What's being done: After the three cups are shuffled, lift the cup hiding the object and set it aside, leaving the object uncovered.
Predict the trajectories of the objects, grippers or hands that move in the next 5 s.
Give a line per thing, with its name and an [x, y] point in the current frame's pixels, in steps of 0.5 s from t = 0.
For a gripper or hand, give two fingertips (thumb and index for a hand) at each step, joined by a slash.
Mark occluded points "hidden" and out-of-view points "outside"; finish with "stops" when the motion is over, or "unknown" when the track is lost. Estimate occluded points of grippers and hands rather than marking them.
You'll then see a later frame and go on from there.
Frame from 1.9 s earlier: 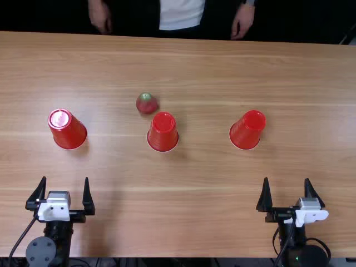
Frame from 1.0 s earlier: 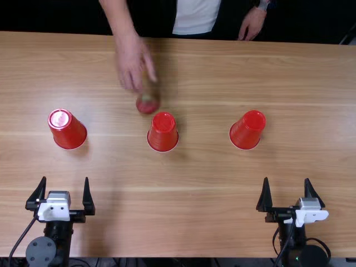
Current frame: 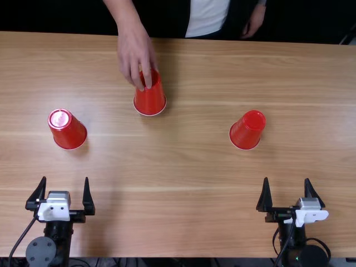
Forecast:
red plastic cup: [68, 130] [68, 130] [68, 130] [68, 130] [83, 134] [194, 171] [250, 137] [256, 132] [256, 132] [256, 132] [213, 116]
red plastic cup: [149, 93] [156, 108] [164, 130] [164, 130] [164, 130] [164, 130] [164, 130] [164, 130] [164, 130] [164, 131] [210, 148]
red plastic cup: [248, 130] [248, 130] [248, 130] [248, 130] [237, 127] [156, 96] [95, 122] [84, 125] stops
hand on the left: [157, 72]/[149, 88] [163, 89]/[157, 106] [171, 110]/[165, 129] [117, 97]/[107, 120] [91, 101]/[80, 125] [203, 148]/[200, 164] [259, 112]/[260, 125] [228, 72]/[233, 81] [146, 52]/[150, 60] [154, 89]/[155, 100] [216, 123]/[217, 138]
hand on the right: [244, 33]/[242, 38] [253, 22]/[251, 26] [248, 28]/[246, 32] [248, 67]/[252, 80] [237, 97]/[245, 116] [171, 64]/[163, 80] [104, 88]/[92, 104] [134, 70]/[122, 84] [203, 50]/[200, 63] [244, 81]/[249, 100] [222, 81]/[221, 102]

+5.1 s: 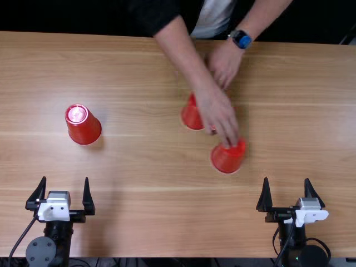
red plastic cup: [196, 110] [162, 130] [170, 129] stops
red plastic cup: [229, 155] [261, 129] stops
hand on the left: [234, 129]/[236, 145] [270, 103]/[270, 114] [250, 55]/[260, 64] [98, 6]/[103, 16] [112, 6]/[108, 10] [119, 15]/[115, 18] [121, 17]/[117, 20] [122, 19]/[118, 21] [122, 19]/[118, 22] [112, 21]/[108, 24] [98, 24]/[94, 27]
hand on the right: [209, 75]/[206, 96] [167, 90]/[158, 110] [180, 66]/[174, 84] [242, 9]/[243, 17] [239, 18]/[239, 24] [234, 27]/[232, 31] [238, 27]/[236, 31] [240, 25]/[239, 29] [240, 27]/[238, 30] [230, 27]/[228, 31] [217, 28]/[215, 32]
robot's left gripper: [47, 177]/[87, 177] [47, 177]/[87, 177] [47, 177]/[87, 177] [47, 177]/[87, 177] [48, 176]/[87, 177] [42, 175]/[85, 178] [27, 172]/[74, 173] [18, 167]/[66, 167] [22, 158]/[68, 157] [26, 155]/[70, 154] [27, 153]/[71, 153]
robot's right gripper: [266, 177]/[305, 177] [266, 177]/[305, 177] [266, 177]/[305, 177] [266, 177]/[305, 177] [267, 177]/[306, 177] [286, 178]/[331, 181] [295, 165]/[342, 167] [288, 150]/[331, 153] [267, 146]/[307, 144] [261, 128]/[298, 127] [254, 117]/[288, 117]

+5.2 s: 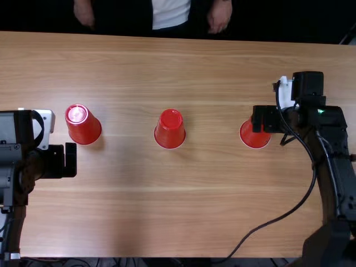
red plastic cup: [258, 129] [258, 129] [259, 129] [264, 124] [275, 124] [281, 141] [277, 167] [274, 173] [271, 175] stops
hand on the left: [93, 25]/[89, 28] [100, 25]/[97, 28] [115, 23]/[112, 26] [127, 23]/[123, 26] [122, 26]/[118, 29] [109, 27]/[105, 30] [99, 26]/[94, 29] [97, 28]/[91, 30] [98, 33]/[91, 34] [106, 32]/[97, 34] [97, 32]/[89, 34]
hand on the right: [211, 28]/[210, 32] [217, 29]/[217, 33] [232, 34]/[233, 37] [245, 38]/[249, 40] [241, 36]/[243, 39] [228, 31]/[228, 36] [216, 27]/[217, 31] [209, 27]/[212, 30] [204, 27]/[207, 30] [200, 29]/[202, 33] [195, 28]/[197, 32]
robot's left gripper: [28, 153]/[72, 153] [28, 153]/[72, 152] [29, 153]/[72, 152] [29, 153]/[72, 152] [28, 153]/[72, 153] [25, 156]/[70, 156] [22, 163]/[68, 162] [20, 164]/[67, 164] [20, 165]/[67, 165] [21, 171]/[67, 171] [23, 183]/[69, 182]
robot's right gripper: [251, 116]/[285, 116] [247, 118]/[278, 118] [251, 120]/[275, 120] [255, 120]/[274, 120] [273, 110]/[296, 110] [278, 138]/[301, 139] [268, 165]/[289, 165] [267, 166]/[289, 167] [263, 166]/[292, 168] [267, 142]/[304, 142] [244, 156]/[282, 149]

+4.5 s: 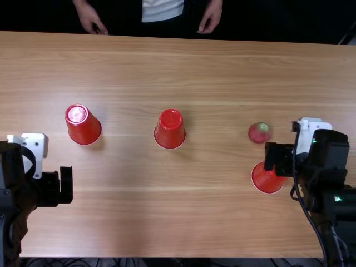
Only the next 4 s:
hand on the left: [107, 32]/[98, 34] [97, 32]/[89, 34] [90, 32]/[83, 34] [88, 32]/[81, 34] [87, 32]/[80, 34] [87, 32]/[80, 34] [88, 32]/[81, 34] [90, 32]/[83, 34] [93, 32]/[85, 34]
hand on the right: [200, 29]/[202, 33] [195, 28]/[196, 31] [191, 27]/[192, 31] [190, 28]/[191, 32] [189, 29]/[190, 32] [189, 28]/[190, 31] [189, 27]/[190, 31] [192, 26]/[193, 30] [197, 26]/[199, 29]
robot's left gripper: [21, 172]/[68, 171] [23, 184]/[69, 183] [23, 196]/[69, 195] [31, 205]/[75, 204] [30, 201]/[73, 198] [34, 185]/[75, 182] [40, 178]/[79, 177] stops
robot's right gripper: [264, 143]/[302, 142] [244, 156]/[282, 149] [253, 173]/[293, 168] [271, 192]/[312, 194] [270, 199]/[310, 201] [278, 187]/[320, 189] [270, 175]/[310, 177] [266, 176]/[304, 177] [266, 177]/[304, 177]

